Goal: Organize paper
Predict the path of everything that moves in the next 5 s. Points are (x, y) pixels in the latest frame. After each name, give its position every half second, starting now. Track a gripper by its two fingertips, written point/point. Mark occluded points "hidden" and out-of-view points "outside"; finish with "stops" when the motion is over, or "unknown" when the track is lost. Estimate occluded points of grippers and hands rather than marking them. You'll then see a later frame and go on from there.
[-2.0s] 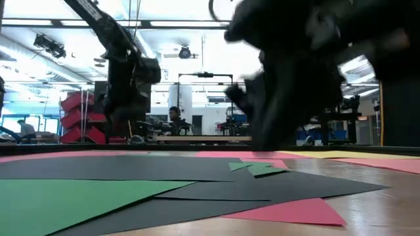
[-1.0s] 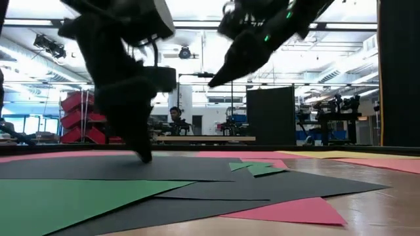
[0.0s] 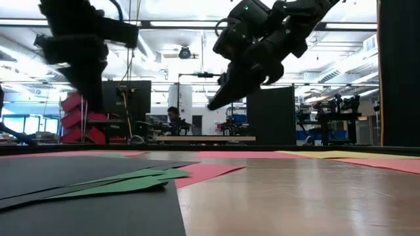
robot's left gripper: (101, 108)/(101, 112) (75, 130)/(79, 137) (93, 152)/(98, 157) (122, 152)/(126, 155) (127, 138)/(131, 140) (112, 129)/(118, 130) (75, 142)/(84, 143) (88, 140)/(99, 140) (96, 145)/(105, 147) (133, 107)/(137, 105) (160, 119)/(160, 119)
robot's right gripper: (210, 109)/(210, 109) (209, 127)/(209, 127) (196, 110)/(196, 110) (189, 115)/(191, 117) (170, 124)/(175, 129) (181, 98)/(184, 107) (198, 108)/(200, 113) (202, 115)/(199, 118) (212, 126)/(208, 132) (238, 122)/(234, 129) (256, 148)/(252, 152)

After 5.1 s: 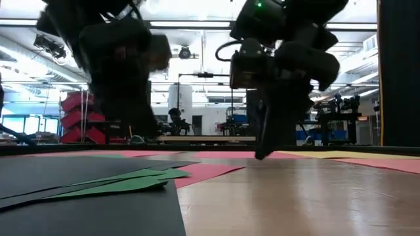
pink paper sheet: (152, 178) (159, 178) (168, 176) (172, 174) (171, 174) (171, 174) (173, 174) (164, 173) (167, 170) (173, 164) (173, 164)
black paper sheet: (46, 171) (50, 172) (55, 172) (58, 172) (58, 172) (58, 172) (58, 172) (46, 170) (47, 170) (52, 170) (52, 170)
black paper sheet: (82, 205) (90, 205) (106, 206) (115, 206) (113, 206) (112, 207) (113, 205) (85, 205) (88, 205) (93, 205) (93, 204)
green paper cutout: (130, 182) (138, 182) (150, 180) (156, 179) (156, 179) (158, 180) (156, 179) (133, 178) (136, 177) stops
robot's left gripper: (158, 140)/(158, 140) (166, 180)/(166, 180) (172, 179)/(172, 179) (174, 179)/(174, 179) (173, 180)/(173, 180) (176, 179)/(176, 179) (183, 176)/(183, 176) (155, 150)/(155, 150) (132, 155)/(132, 155) (147, 134)/(147, 134) (200, 97)/(199, 94)
robot's right gripper: (263, 154)/(259, 158) (263, 166)/(263, 173) (253, 161)/(253, 168) (242, 141)/(242, 154) (230, 130)/(233, 145) (230, 133)/(233, 147) (231, 141)/(231, 142) (231, 141)/(231, 141) (230, 127)/(230, 127) (226, 103)/(226, 103) (225, 100)/(225, 100)

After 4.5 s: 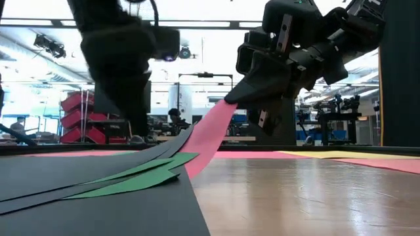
pink paper sheet: (173, 164) (173, 164) (173, 163) (173, 163) (177, 164) (186, 162) (204, 156) (223, 151) (223, 136) (219, 118) (217, 118)
black paper sheet: (52, 170) (52, 170) (52, 170) (52, 170) (53, 170) (62, 170) (81, 169) (101, 169) (100, 170) (93, 170) (91, 171)
black paper sheet: (93, 205) (93, 204) (92, 204) (92, 204) (95, 205) (113, 202) (153, 195) (192, 188) (187, 189) (171, 193) (167, 193)
green paper sheet: hidden hidden hidden hidden hidden hidden hidden (46, 212) (54, 211) (64, 210) (66, 210)
green paper cutout: (139, 176) (138, 175) (136, 175) (135, 175) (137, 177) (149, 173) (178, 160) (207, 148) (208, 153) (201, 163) (200, 165)
robot's left gripper: (147, 134)/(147, 134) (200, 97)/(199, 94) (208, 108)/(202, 98) (213, 130)/(204, 119) (208, 125)/(203, 120) (204, 118)/(204, 118) (214, 96)/(214, 96) (203, 88)/(203, 88) (207, 66)/(207, 66) (211, 62)/(211, 62) (209, 70)/(209, 70)
robot's right gripper: (226, 103)/(226, 103) (225, 100)/(225, 100) (225, 99)/(225, 99) (225, 99)/(225, 99) (226, 101)/(226, 101) (225, 95)/(225, 95) (224, 73)/(224, 73) (246, 57)/(246, 57) (261, 67)/(261, 67) (265, 79)/(265, 79) (269, 84)/(269, 84)

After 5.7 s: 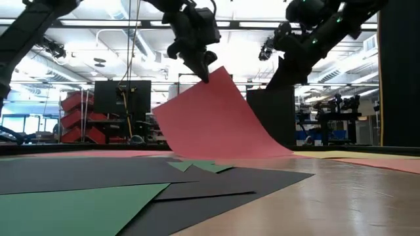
pink paper sheet: (216, 123) (223, 120) (223, 120) (225, 121) (233, 124) (240, 127) (240, 126) (240, 126) (242, 126) (249, 126) (257, 126)
robot's left gripper: (206, 82)/(206, 82) (210, 77)/(210, 77) (209, 77)/(209, 77) (213, 75)/(213, 75) (212, 62)/(211, 61) (194, 58)/(194, 57) (168, 94)/(170, 90) (157, 128)/(164, 118) (168, 143)/(177, 135) (182, 128)/(189, 118) (184, 126)/(187, 123)
robot's right gripper: (266, 91)/(267, 91) (247, 78)/(247, 87) (228, 87)/(229, 92) (230, 91)/(230, 91) (235, 98)/(235, 98) (238, 100)/(238, 100) (237, 99)/(237, 99) stops

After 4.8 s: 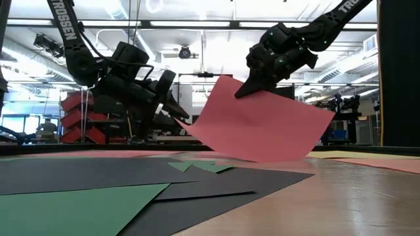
pink paper sheet: (257, 126) (257, 127) (241, 131) (240, 134) (244, 136) (261, 141) stops
robot's left gripper: (184, 127)/(189, 119) (186, 123)/(186, 123) (189, 110)/(189, 110) (199, 103)/(199, 103) (199, 117)/(199, 117) (210, 113)/(210, 113) (211, 119)/(211, 119) (215, 138)/(215, 138) (217, 137)/(217, 137) (222, 151)/(222, 151) (212, 157)/(212, 157)
robot's right gripper: (235, 96)/(235, 96) (236, 98)/(236, 98) (245, 107)/(245, 107) (253, 114)/(253, 114) (256, 117)/(256, 117) (262, 125)/(262, 125) stops

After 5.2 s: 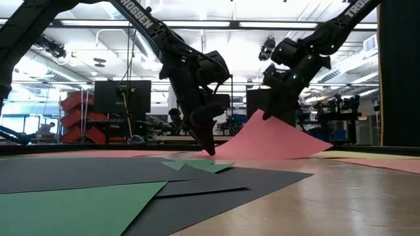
pink paper sheet: (261, 144) (254, 155) (251, 155) (251, 155) (251, 155) (248, 155) (245, 155) stops
robot's left gripper: (211, 157)/(211, 157) (206, 158)/(206, 158) (203, 119)/(203, 119) (186, 141)/(186, 141) (175, 152)/(175, 152) (181, 159)/(181, 159) (187, 157)/(187, 157) (186, 152)/(186, 152) (179, 146)/(179, 146) (171, 154)/(171, 154) (182, 148)/(182, 148)
robot's right gripper: (263, 118)/(266, 120) (270, 103)/(273, 106) (268, 109)/(267, 109) (263, 132)/(263, 132) (252, 160)/(252, 160) (241, 160)/(241, 160) (231, 154)/(231, 154) (232, 128)/(232, 128) (272, 148)/(272, 148) (281, 142)/(281, 142) (289, 140)/(289, 140)

